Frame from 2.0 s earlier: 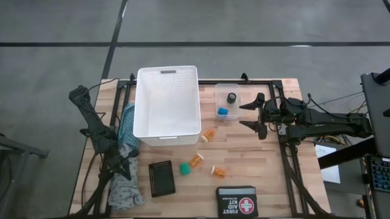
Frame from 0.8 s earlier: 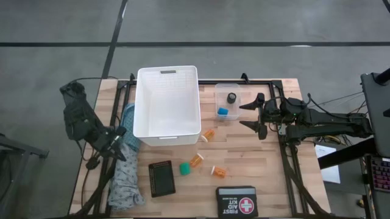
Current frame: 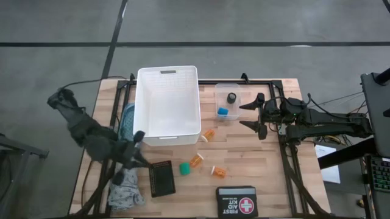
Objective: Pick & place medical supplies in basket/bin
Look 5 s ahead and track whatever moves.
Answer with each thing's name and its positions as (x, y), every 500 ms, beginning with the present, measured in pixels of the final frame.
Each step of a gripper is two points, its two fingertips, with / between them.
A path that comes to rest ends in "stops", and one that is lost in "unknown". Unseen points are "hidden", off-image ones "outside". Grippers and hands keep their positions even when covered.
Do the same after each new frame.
robot's left gripper: (154, 166)/(154, 167) (175, 170)/(175, 170) (181, 165)/(182, 165) (184, 166)/(184, 166) (183, 171)/(183, 171) (185, 171)/(185, 171) (181, 169)/(186, 168) (182, 173)/(190, 172) stops

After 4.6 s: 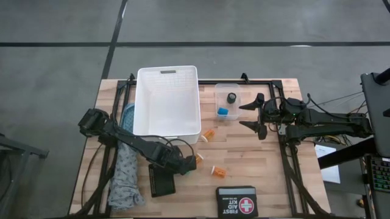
green bandage roll: (185, 168) hidden hidden hidden hidden hidden hidden hidden (227, 135) (222, 117) (221, 101)
robot's left gripper: (181, 171)/(188, 170) (179, 173)/(190, 171) (178, 171)/(189, 169) (180, 172)/(190, 170) (181, 173)/(190, 171) (182, 173)/(189, 172) (192, 174)/(198, 175) (215, 162)/(220, 165) (225, 142)/(229, 147) (218, 115)/(221, 121) (217, 97)/(220, 104)

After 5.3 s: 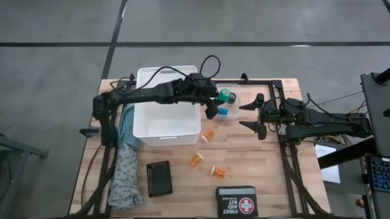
green bandage roll: (224, 96) (225, 99) (226, 103) (224, 106) stops
robot's left gripper: (222, 96)/(224, 102) (222, 97)/(225, 103) (224, 104)/(226, 111) stops
robot's right gripper: (239, 122)/(239, 109) (239, 122)/(239, 109) (239, 122)/(239, 109) (239, 122)/(239, 109) (239, 120)/(239, 106) (231, 120)/(232, 107) (226, 112)/(229, 98) (222, 113)/(225, 98) (222, 112)/(225, 98) (223, 109)/(224, 101) (223, 109)/(224, 101)

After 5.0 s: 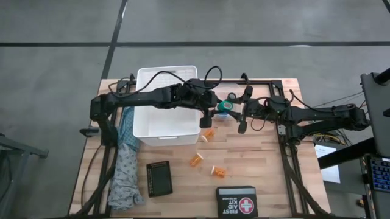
robot's left gripper: (224, 104)/(224, 112) (225, 102)/(225, 113) (226, 101)/(225, 114) (225, 101)/(225, 114) (225, 101)/(225, 114) (225, 98)/(225, 113) (224, 97)/(224, 115) (218, 95)/(217, 113) (206, 83)/(208, 102) (199, 78)/(202, 98) (199, 79)/(201, 98)
robot's right gripper: (223, 109)/(224, 101) (223, 109)/(224, 101) (223, 109)/(224, 101) (223, 109)/(224, 101) (223, 109)/(224, 101) (223, 109)/(224, 101) (223, 109)/(224, 101) (223, 110)/(224, 102) (223, 106)/(226, 99) (223, 102)/(226, 96) (227, 101)/(231, 97)

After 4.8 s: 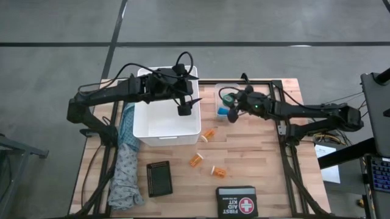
green bandage roll: (228, 100) (231, 100) (233, 101) hidden hidden hidden hidden (237, 111) stops
robot's right gripper: (224, 101)/(228, 96) (229, 103)/(233, 99) (231, 103)/(235, 100) (228, 110)/(232, 107) (227, 110)/(232, 106) (227, 110)/(232, 106) (227, 110)/(232, 106) (226, 110)/(232, 106) (226, 110)/(232, 106) (225, 110)/(232, 105) (226, 103)/(232, 97)

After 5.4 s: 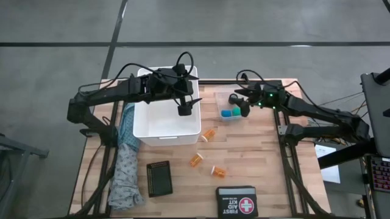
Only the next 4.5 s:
robot's right gripper: (230, 99)/(234, 92) (229, 104)/(230, 97) (229, 111)/(229, 104) (239, 127)/(236, 118) (239, 140)/(237, 130) (234, 150)/(233, 140) (226, 163)/(225, 153) (223, 172)/(223, 162) (220, 175)/(220, 165) (219, 176)/(219, 166)

